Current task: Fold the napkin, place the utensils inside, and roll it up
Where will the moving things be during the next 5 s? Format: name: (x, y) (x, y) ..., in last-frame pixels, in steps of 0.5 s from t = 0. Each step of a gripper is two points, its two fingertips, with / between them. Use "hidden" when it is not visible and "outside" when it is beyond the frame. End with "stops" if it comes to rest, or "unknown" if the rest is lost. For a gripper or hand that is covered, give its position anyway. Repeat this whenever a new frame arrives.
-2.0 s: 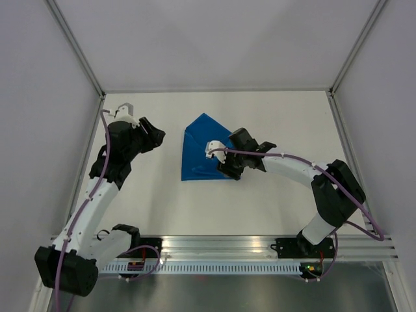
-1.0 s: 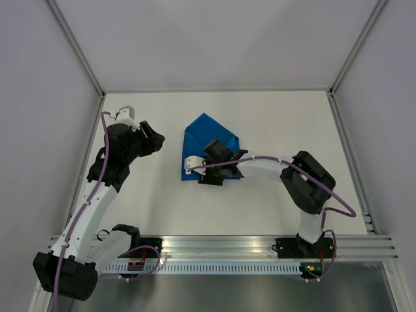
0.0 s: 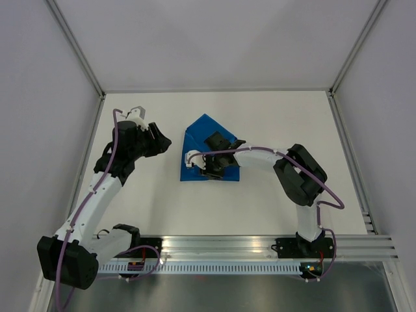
blue napkin: (209, 153) (212, 154) (214, 155) (224, 164) (235, 170) (238, 172) (240, 172) (241, 172) (242, 171) (238, 170) (238, 169)
robot's left gripper: (160, 144)/(170, 141) (172, 153)/(179, 153) (180, 162)/(181, 162) (195, 176)/(203, 181) (210, 175)/(219, 187) (225, 182)/(230, 197) (230, 184)/(232, 199) (232, 186)/(233, 197) (235, 194)/(236, 197) (238, 193)/(238, 196) (238, 192)/(239, 194)
robot's right gripper: (210, 178)/(210, 174) (210, 177)/(210, 175) (214, 181)/(214, 179) (222, 190)/(222, 188) (230, 195)/(230, 194) (232, 196)/(232, 195) (233, 196)/(233, 196) (235, 196)/(235, 196) (238, 196)/(238, 196) (242, 184)/(243, 180) (259, 166)/(261, 161)

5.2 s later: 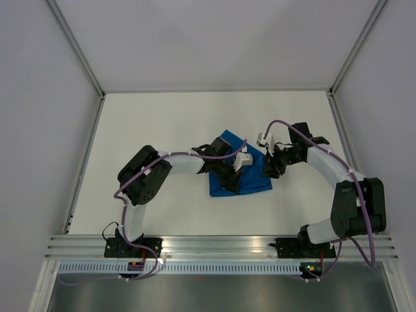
blue napkin: (238, 169) (238, 174) (238, 175) (238, 175) (239, 174) (241, 173) (247, 175) (249, 177) stops
robot's left gripper: (239, 192)/(239, 193) (239, 198)/(239, 198) (238, 199)/(239, 199) (238, 199)/(239, 199) (237, 195)/(238, 196) (223, 172)/(225, 174) (227, 172)/(232, 179) (242, 189)/(246, 202) (248, 194)/(250, 208) (252, 196)/(252, 204) (254, 200)/(254, 202)
robot's right gripper: (260, 175)/(262, 168) (247, 197)/(247, 186) (243, 202)/(242, 191) (242, 201)/(241, 194) (241, 198)/(241, 197) (245, 196)/(244, 195) (250, 199)/(250, 199) (253, 202)/(253, 202) stops

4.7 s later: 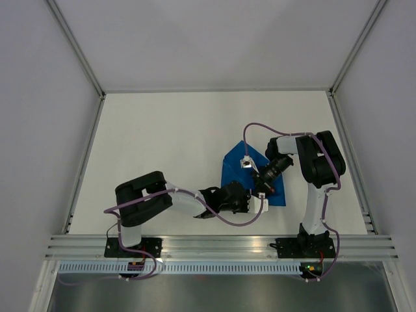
blue napkin: (252, 179) (253, 178) (252, 177) (249, 181) (246, 184) (246, 184) (244, 184) (242, 183) stops
robot's left gripper: (252, 198)/(252, 204) (253, 201)/(254, 203) (253, 200)/(254, 202) (251, 204)/(251, 205) (249, 207)/(249, 207) (249, 208)/(249, 208) (248, 207)/(249, 208) (239, 196)/(241, 198) (220, 175)/(223, 178) (225, 180)/(231, 187) (239, 196)/(242, 207)
robot's right gripper: (254, 202)/(254, 202) (256, 202)/(255, 200) (260, 179)/(261, 171) (266, 191)/(268, 181) (257, 208)/(256, 196) (253, 212)/(252, 203) (251, 207)/(251, 205) (247, 204)/(247, 202) (247, 203)/(246, 201) stops

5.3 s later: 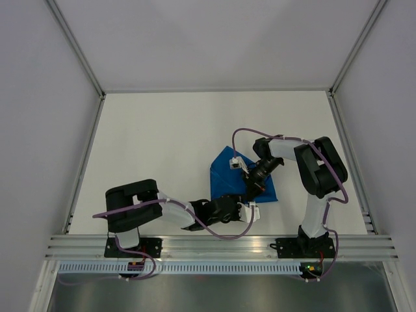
blue napkin: (240, 181) (242, 181) (240, 182) (240, 183) (239, 184) (238, 186) (237, 187) (234, 186) (231, 186) stops
robot's left gripper: (242, 196)/(244, 207) (245, 197)/(245, 202) (245, 200)/(246, 203) (246, 200)/(247, 203) (243, 202)/(244, 204) (243, 205)/(244, 206) (243, 204)/(244, 205) (243, 205)/(243, 206) (240, 205)/(241, 205) (230, 186)/(233, 187) (199, 155)/(201, 156)
robot's right gripper: (246, 201)/(246, 200) (247, 202)/(247, 201) (247, 202)/(247, 201) (248, 190)/(248, 184) (254, 179)/(256, 169) (252, 205)/(251, 194) (248, 213)/(247, 201) (244, 208)/(243, 201) (241, 207)/(240, 202) (237, 205)/(236, 201) (237, 200)/(236, 197)

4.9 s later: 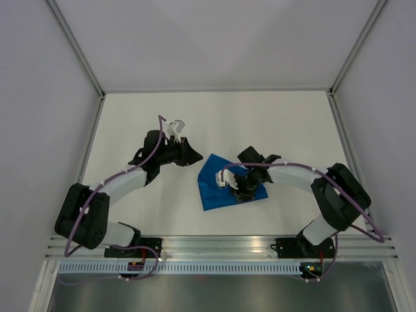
robot's left gripper: (201, 157)/(202, 157) (203, 172)/(208, 177) (227, 194)/(231, 204) (234, 194)/(237, 205) (238, 196)/(239, 201) (239, 198)/(239, 198) (237, 196)/(237, 196) (237, 195)/(237, 195) (238, 196)/(238, 196) (236, 195)/(237, 197) (217, 170)/(222, 174)
robot's right gripper: (237, 202)/(236, 198) (236, 197)/(235, 196) (236, 198)/(236, 197) (238, 199)/(238, 198) (239, 199)/(239, 199) (240, 198)/(240, 195) (250, 171)/(252, 164) (250, 201)/(250, 188) (240, 202)/(239, 193) (237, 197)/(237, 196) (239, 194)/(239, 192)

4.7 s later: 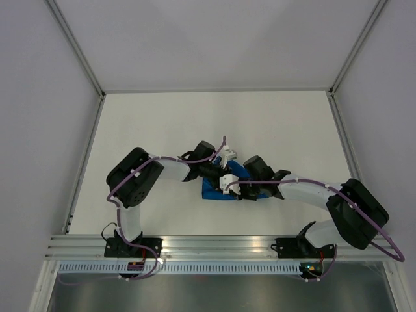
blue napkin: (233, 181) (235, 180) (237, 180) (238, 183) (239, 183) (241, 183) (241, 181) (240, 183) (239, 187) (238, 191) (236, 192)
robot's left gripper: (232, 191)/(234, 194) (211, 166)/(217, 170) (226, 184)/(231, 194) (238, 186)/(241, 200) (242, 190)/(243, 198) (244, 194)/(244, 195) (243, 194)/(243, 194) (243, 193)/(243, 194) (240, 199)/(240, 199) stops
robot's right gripper: (237, 197)/(237, 195) (239, 193)/(239, 191) (240, 193)/(240, 192) (241, 195)/(241, 195) (243, 195)/(243, 195) (245, 195)/(245, 193) (249, 179)/(250, 173) (257, 183)/(259, 171) (248, 204)/(247, 191) (243, 206)/(242, 193) (240, 207)/(239, 199)

